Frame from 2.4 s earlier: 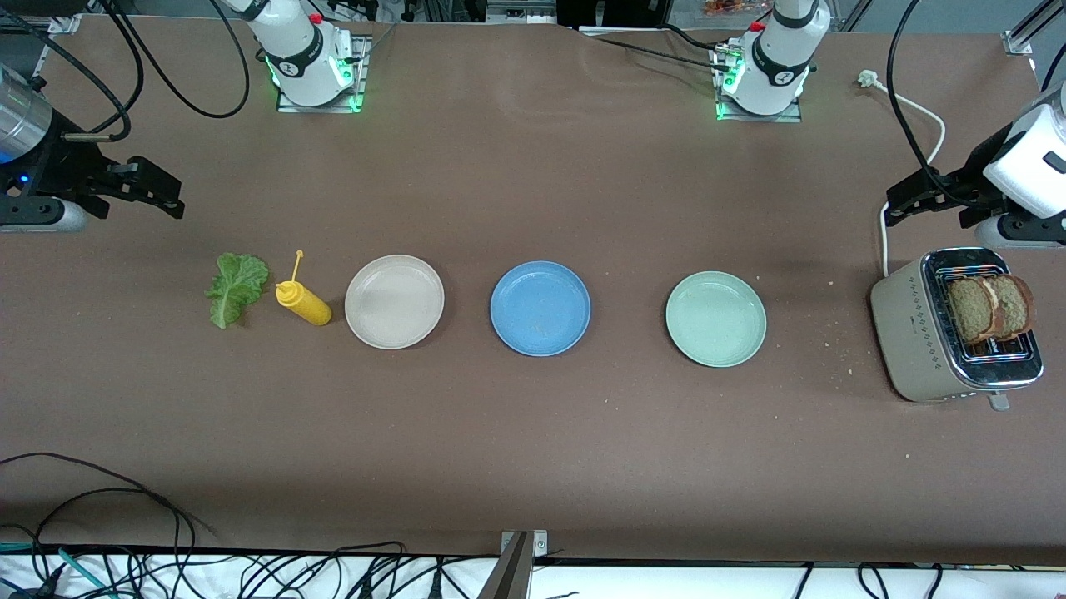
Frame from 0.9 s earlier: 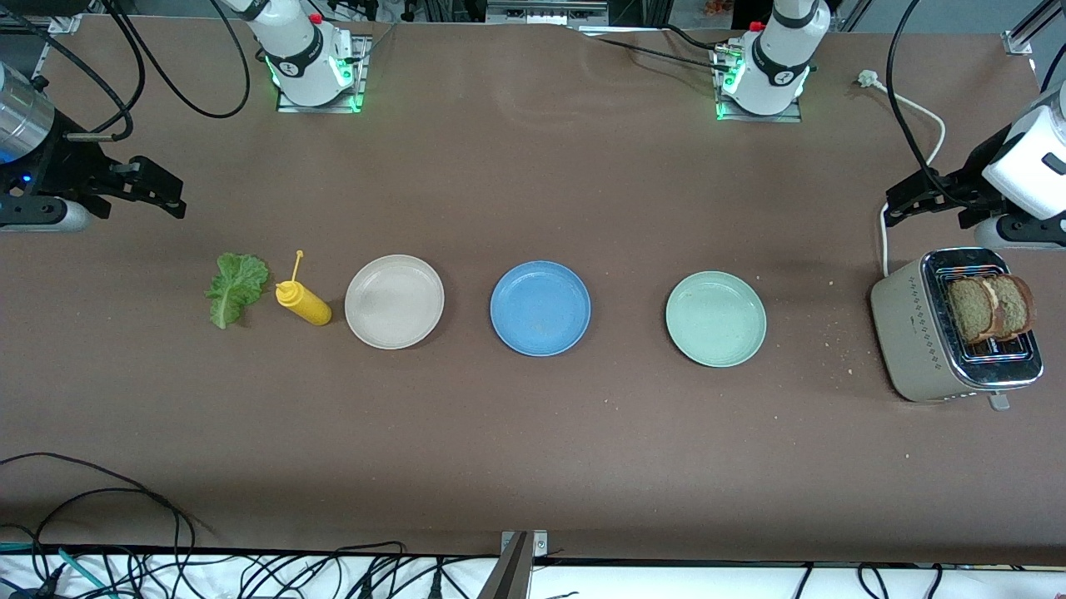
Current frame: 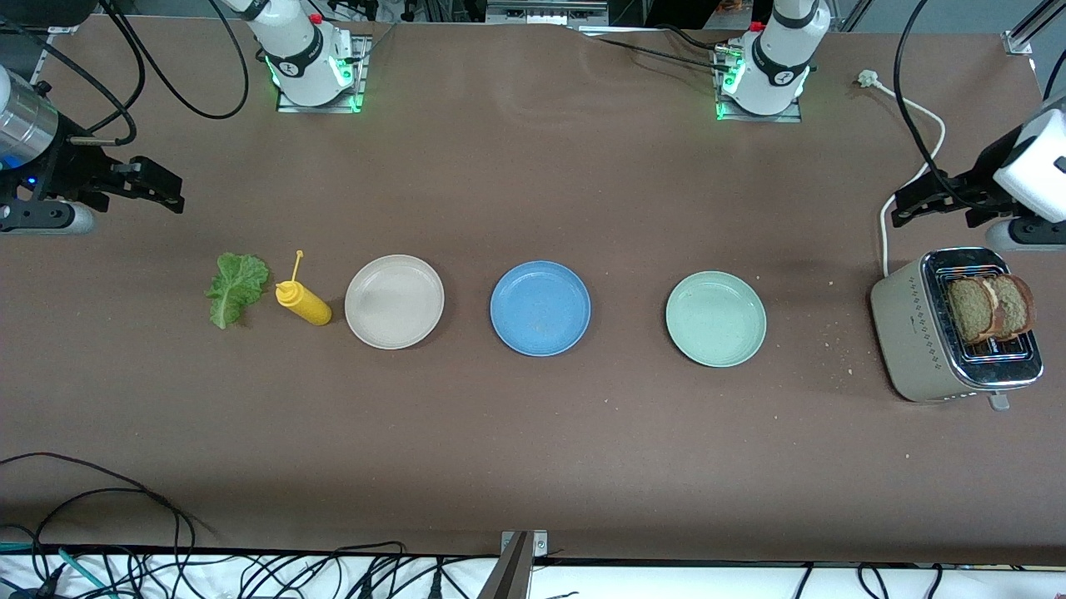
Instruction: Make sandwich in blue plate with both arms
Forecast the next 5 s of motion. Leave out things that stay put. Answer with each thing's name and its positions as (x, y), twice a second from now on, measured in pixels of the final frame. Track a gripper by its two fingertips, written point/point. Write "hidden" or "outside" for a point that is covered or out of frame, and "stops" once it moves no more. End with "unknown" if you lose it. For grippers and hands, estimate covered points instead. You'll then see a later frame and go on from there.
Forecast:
slice of brown bread: (973, 310) (973, 310) (973, 310) (973, 310) (973, 310) (973, 310) (972, 302) (971, 287) (970, 273) (881, 260) (703, 287)
robot's left gripper: (895, 219)/(964, 220) (962, 224)/(1030, 220) (980, 261)/(1039, 254) (972, 295)/(1026, 286) (964, 300)/(1017, 295) (960, 300)/(1013, 297) (963, 302)/(985, 301) (986, 306)/(995, 306) (1024, 264)/(1031, 264) (897, 239)/(902, 238) (721, 263)/(725, 262)
robot's right gripper: (109, 206)/(178, 207) (102, 211)/(172, 214) (99, 212)/(165, 216) (97, 200)/(162, 205) (96, 198)/(161, 203) (94, 195)/(157, 201) (95, 190)/(158, 196) (97, 185)/(160, 192) (89, 183)/(152, 191) (77, 183)/(141, 192) (74, 187)/(138, 198)

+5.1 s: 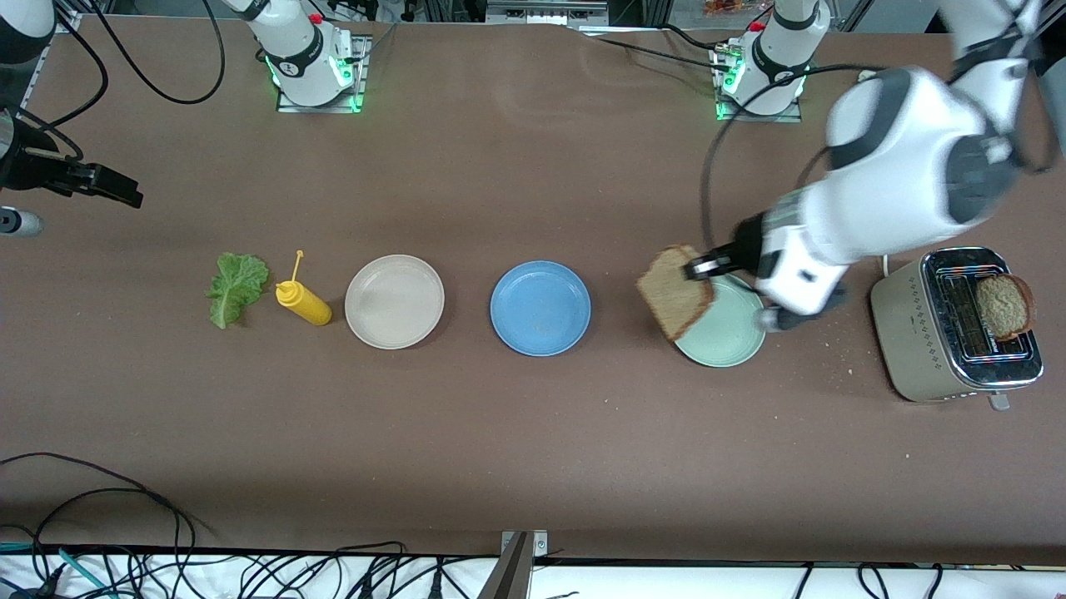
slice of brown bread: (675, 291) (569, 313) (537, 311) (531, 310) (526, 309) (522, 308) (530, 310) (537, 310) stops
green lettuce leaf: (237, 288) (237, 288) (237, 288) (237, 288) (237, 288) (237, 288) (230, 287) (224, 286) (219, 286) (213, 281) (226, 260)
robot's left gripper: (687, 270)/(691, 268) (574, 294)/(578, 292) (539, 293)/(543, 292) (525, 295)/(528, 294) (521, 291)/(524, 290) (521, 291)/(525, 289) (525, 300)/(555, 290) (543, 300)/(586, 290) (578, 314)/(623, 301) (706, 322)/(758, 309) (830, 308)/(893, 298)
robot's right gripper: (73, 190)/(136, 201) (68, 200)/(130, 212) (77, 218)/(135, 227) (96, 239)/(152, 247) (153, 283)/(201, 290) (181, 283)/(224, 293) (181, 300)/(217, 312) (192, 308)/(203, 311) (192, 308)/(196, 310) (185, 306)/(189, 308) (194, 286)/(198, 287)

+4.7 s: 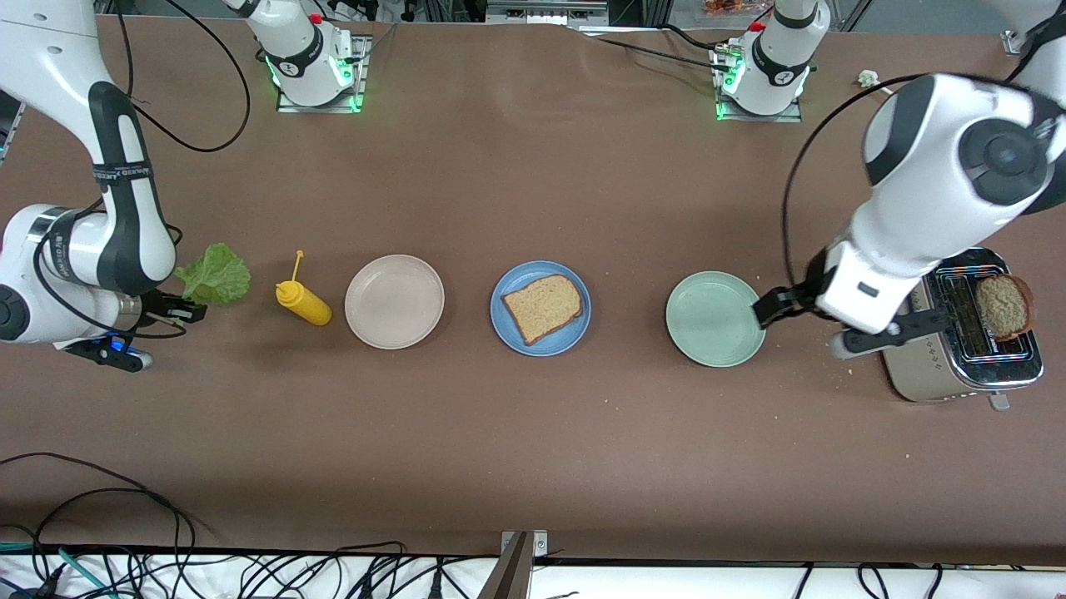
green lettuce leaf: (210, 278) (239, 249) (315, 233) (402, 255) (474, 297) (520, 312) (532, 308) (545, 305) stops
robot's left gripper: (762, 321)/(819, 308) (859, 298)/(923, 291) (869, 295)/(932, 290) (884, 296)/(947, 290) (882, 296)/(945, 290) (882, 295)/(945, 290) (882, 295)/(946, 289) (883, 294)/(946, 289) (910, 293)/(975, 289) (1026, 280)/outside (1017, 300)/outside
robot's right gripper: (184, 301)/(188, 302) (205, 273)/(210, 274) (268, 255)/(273, 258) (375, 264)/(379, 267) (436, 306)/(438, 309) (502, 311)/(504, 315) (514, 304)/(516, 308) (511, 291)/(528, 318) (469, 292)/(497, 330) (357, 281)/(404, 304) (269, 282)/(327, 287)

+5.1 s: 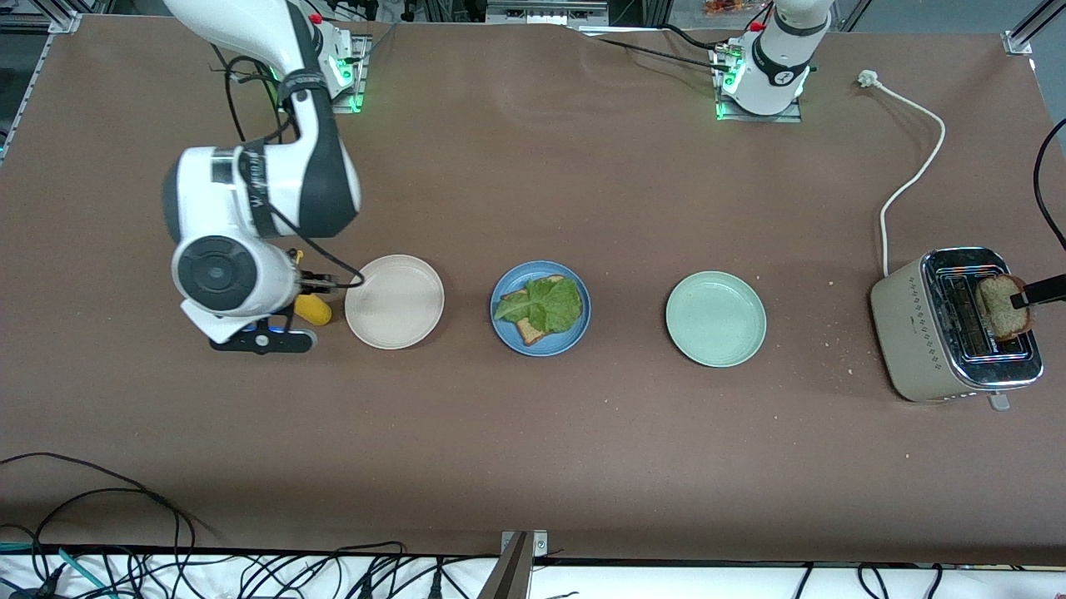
slice of brown bread: (1003, 308) (1003, 308) (1003, 308) (1006, 294) (1010, 280) (983, 246) (972, 245) (962, 244) (954, 243) stops
yellow mustard bottle: (303, 301) (303, 301) (303, 301) (303, 301) (303, 301) (303, 301) (302, 304) (302, 307) (297, 321) (297, 348) (355, 332)
robot's left gripper: (1017, 302)/outside (1007, 304)/(1056, 299) (994, 307)/(1029, 304) (1007, 307)/(1013, 306) (1033, 276)/(1039, 276) (1007, 236)/(1013, 236) (982, 237)/(988, 237) (980, 234)/(985, 234) stops
robot's right gripper: (258, 280)/(316, 284) (196, 273)/(253, 266) (164, 288)/(202, 264) (202, 303)/(220, 265) (259, 320)/(267, 278) (288, 330)/(294, 286) (304, 335)/(311, 291) (323, 323)/(326, 298) (319, 324)/(320, 315) (309, 353)/(311, 345) (358, 343)/(360, 337)

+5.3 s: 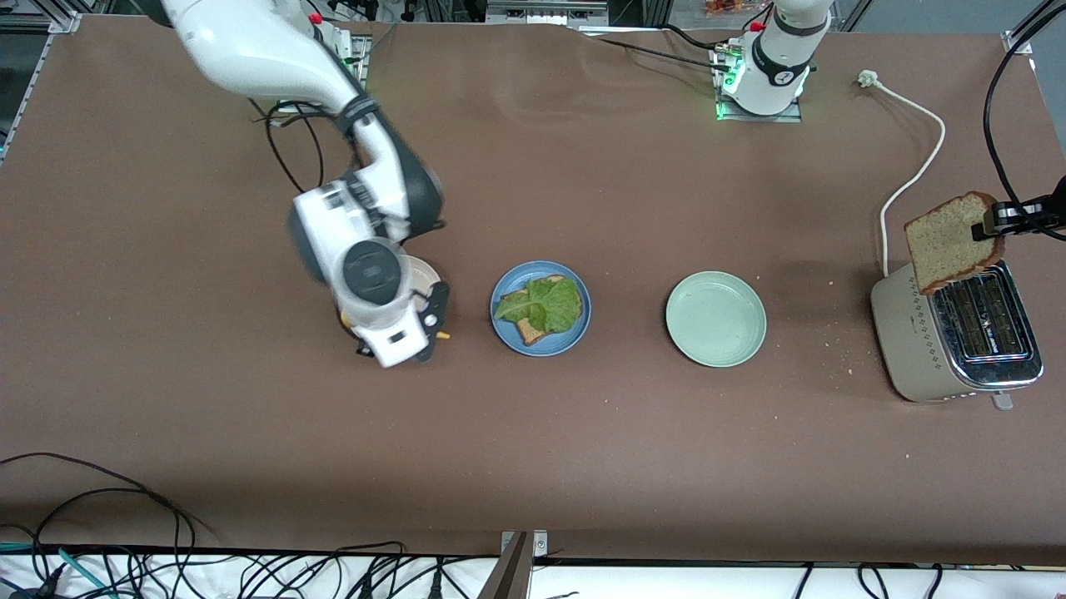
slice of brown bread: (953, 243) (951, 241) (948, 241) (948, 241) (913, 241) (811, 258) (693, 290) (601, 314) (544, 307) (530, 295) (531, 296)
yellow mustard bottle: (386, 323) (427, 282) (437, 270) (433, 270) (396, 277) (360, 304) (327, 325) (298, 318) (295, 306) stops
robot's left gripper: (975, 232)/(981, 232) (973, 232)/(979, 232) (969, 232)/(975, 232) (968, 232)/(974, 232) (945, 232)/(951, 232) (829, 239)/(834, 238) (700, 280)/(705, 279) (609, 315)/(613, 314) (550, 298)/(553, 297) (536, 281)/(540, 280) (535, 285)/(539, 284)
robot's right gripper: (376, 328)/(378, 322) (407, 292)/(408, 286) (415, 280)/(415, 274) (417, 275)/(417, 269) (386, 284)/(388, 278) (345, 311)/(348, 305) (324, 317)/(325, 310) (308, 312)/(307, 305) (315, 307)/(313, 301) (327, 307)/(325, 301) (320, 315)/(311, 284)

